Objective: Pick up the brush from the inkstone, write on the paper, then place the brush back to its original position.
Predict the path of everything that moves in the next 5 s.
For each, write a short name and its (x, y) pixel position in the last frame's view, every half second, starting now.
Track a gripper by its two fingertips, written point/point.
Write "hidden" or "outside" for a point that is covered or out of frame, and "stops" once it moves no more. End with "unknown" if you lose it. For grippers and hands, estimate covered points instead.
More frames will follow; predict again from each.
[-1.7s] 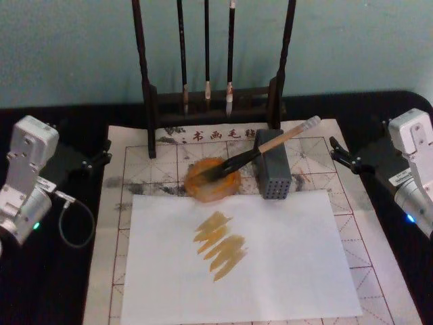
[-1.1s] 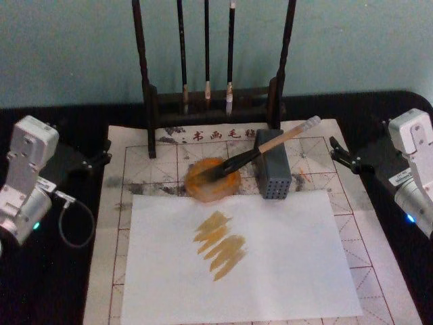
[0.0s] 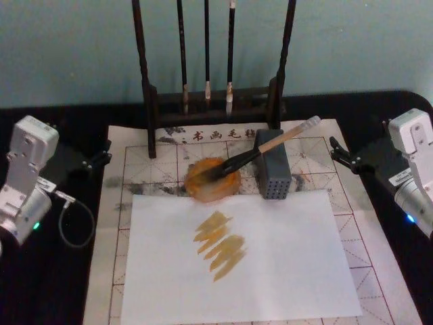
robot's right gripper: (334, 138)/(372, 116) (334, 138)/(372, 116) (336, 132)/(375, 112) (338, 124)/(377, 113) (334, 122)/(364, 122) (323, 121)/(342, 131) (310, 118)/(323, 132) (300, 114)/(310, 128) stops

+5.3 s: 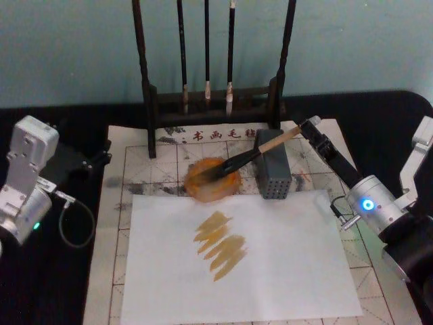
large calligraphy brush with wooden handle: (254, 153) (254, 153) (254, 153) (254, 153) (254, 152) (255, 145) (254, 149) (260, 160) (270, 164) (275, 163) (279, 166)
robot's right gripper: (297, 113)/(307, 128) (298, 114)/(306, 126) (301, 118)/(304, 123) (302, 120)/(304, 123) (302, 120)/(304, 123) (305, 111)/(306, 114) (305, 110)/(306, 113) (310, 116)/(312, 117) (315, 117)/(318, 118) (319, 116)/(322, 116) (318, 118)/(322, 117)

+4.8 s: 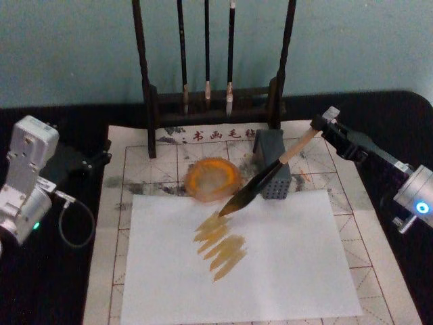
large calligraphy brush with wooden handle: (277, 165) (281, 167) (282, 172) (280, 177) (283, 177) (290, 176) (297, 175) (299, 166) (300, 156) (295, 148) (286, 138)
robot's right gripper: (318, 117)/(321, 116) (318, 119)/(322, 118) (317, 124)/(321, 123) (313, 128)/(317, 126) (313, 133)/(317, 130) (322, 131)/(326, 129) (331, 127)/(336, 125) (336, 124)/(341, 122) (342, 108)/(346, 107) (339, 103)/(342, 102) (335, 93)/(338, 94)

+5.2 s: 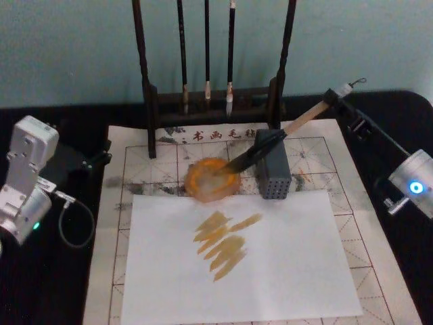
large calligraphy brush with wooden handle: (281, 134) (265, 137) (258, 139) (257, 144) (258, 148) stops
robot's right gripper: (329, 92)/(332, 93) (309, 98)/(312, 100) (305, 102)/(308, 105) (303, 108)/(306, 111) (304, 114)/(307, 117) (307, 116)/(310, 119) (307, 115)/(309, 118) (307, 115)/(309, 118) (303, 110)/(311, 120) (300, 108)/(314, 124) (301, 109)/(315, 124)

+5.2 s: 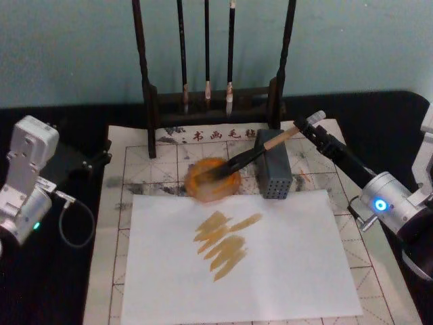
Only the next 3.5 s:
robot's right gripper: (300, 117)/(319, 127) (307, 143)/(336, 139) (307, 142)/(342, 136) stops

